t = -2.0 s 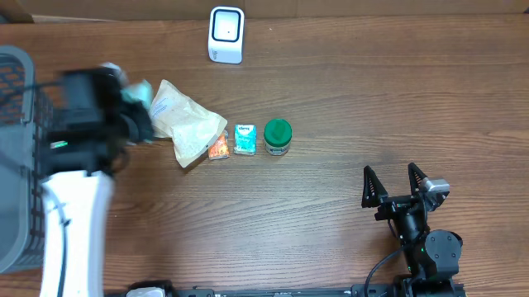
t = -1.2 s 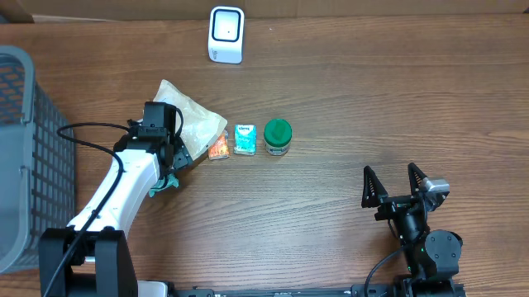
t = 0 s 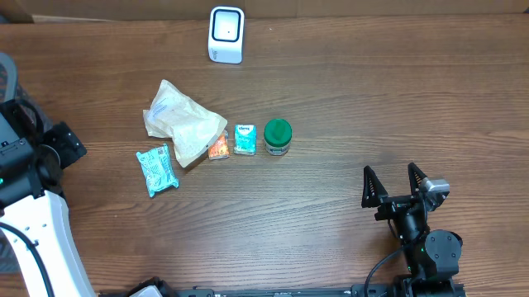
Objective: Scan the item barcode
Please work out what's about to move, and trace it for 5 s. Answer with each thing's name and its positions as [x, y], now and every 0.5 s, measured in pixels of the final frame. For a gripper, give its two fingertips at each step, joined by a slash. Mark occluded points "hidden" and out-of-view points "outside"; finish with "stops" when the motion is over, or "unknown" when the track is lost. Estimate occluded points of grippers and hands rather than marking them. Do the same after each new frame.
jar with green lid: [278, 137] [278, 137] [278, 137] [278, 137] [278, 137] [278, 137] [279, 137] [280, 137] [273, 125] [288, 107] [285, 76]
robot's left gripper: [22, 166]/[64, 140] [51, 151]/[94, 128] stops
robot's right gripper: [369, 168]/[408, 164] [369, 168]/[408, 164] [369, 168]/[409, 164] [361, 171]/[400, 160] [365, 139]/[406, 135] [281, 104]/[317, 100] [253, 129]/[286, 113] [273, 138]/[294, 129] [263, 124]/[281, 121] [311, 88]/[315, 92] [278, 95]/[291, 93]

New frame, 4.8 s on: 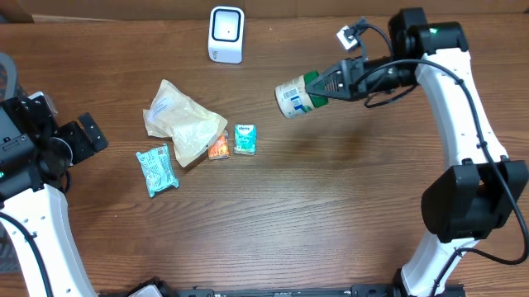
jar with green lid: [301, 95] [261, 48] [252, 2] [231, 4] hidden hidden hidden [393, 133] stops
robot's right gripper: [307, 90]/[311, 91] [261, 45]/[282, 40] [252, 4]/outside [237, 19]/outside [229, 17]/outside [236, 27]/[251, 10] [334, 75]/[356, 67] [386, 124]/[406, 126] [380, 106]/[418, 112] [276, 95]/[303, 95] [228, 132]/[237, 133]

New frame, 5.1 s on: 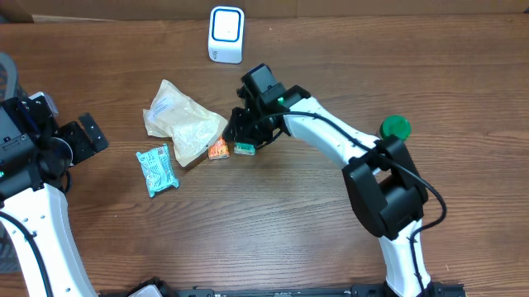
teal tissue pack: [245, 139] [266, 138] [292, 133] [287, 131] [276, 127] [271, 125] [269, 125] [273, 118] [285, 100] [288, 92] [280, 8]
robot's right gripper: [227, 138]/[235, 139] [257, 146]/[268, 147] [305, 127]/[318, 129] [309, 142]/[321, 144] [273, 112]/[286, 111] [271, 115]/[286, 119] [267, 127]/[276, 131] [269, 133]/[269, 133] [293, 108]/[293, 108] [294, 105]/[294, 105] [286, 21]/[286, 21]

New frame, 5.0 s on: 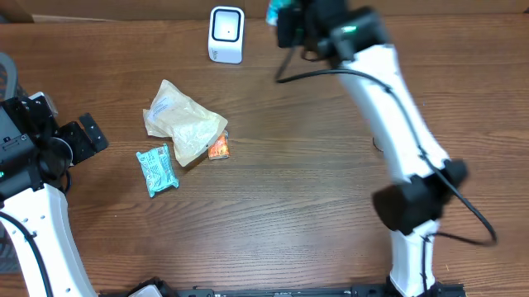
jar with green lid: [393, 133] [393, 133] [393, 133] [393, 133] hidden [395, 133] [406, 134] [413, 134] stops
teal tissue pack: [280, 8] hidden [231, 21] [240, 20] [284, 35] [357, 106] [371, 123] stops
orange tissue pack: [218, 145] [218, 145] [218, 145] [218, 145] [218, 145] [218, 145] [218, 145] [218, 145] [220, 146] [229, 147] [237, 149]
robot's right gripper: [286, 21]/[286, 21] [251, 2]/[251, 2] [238, 23]/[238, 23] [254, 31]/[254, 31] [312, 52]/[312, 52] [363, 122]/[363, 122] [351, 119]/[387, 123] [267, 114]/[289, 111] [219, 147]/[238, 142] [222, 149]/[234, 146] [234, 153]/[234, 153]

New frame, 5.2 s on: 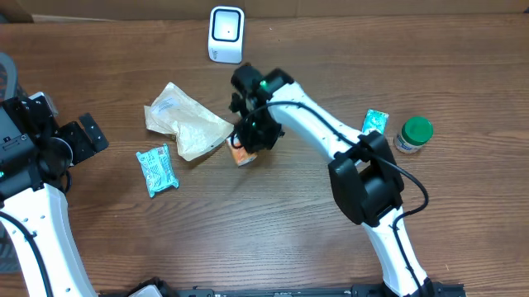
orange tissue pack: [241, 149] [259, 142] [263, 132] [263, 127] [262, 126] [264, 129] [268, 106] [277, 88] hidden hidden [237, 16]
robot's right gripper: [250, 151]/[250, 150] [251, 142]/[259, 137] [270, 152]/[271, 152] [281, 120]/[287, 120] [265, 120]/[280, 122] [271, 135]/[271, 135] [263, 119]/[264, 119] [288, 101]/[288, 101] [286, 87]/[287, 87] outside [249, 22]/[249, 22]

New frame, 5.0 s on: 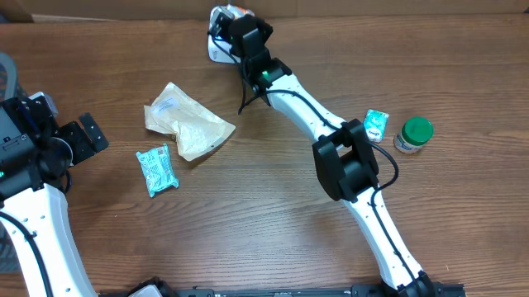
orange tissue pack: [237, 16] [236, 23] [226, 26] [248, 10] [315, 74] [354, 104] [383, 120] stops
robot's right gripper: [249, 22]/[249, 22] [245, 25]/[245, 25] [237, 26]/[237, 26] [263, 1]/[263, 1] [311, 88]/[311, 88] [378, 114]/[391, 116] [332, 105]/[363, 112] [227, 108]/[257, 115] [210, 126]/[231, 134] [229, 133]/[229, 133] [249, 99]/[256, 98]

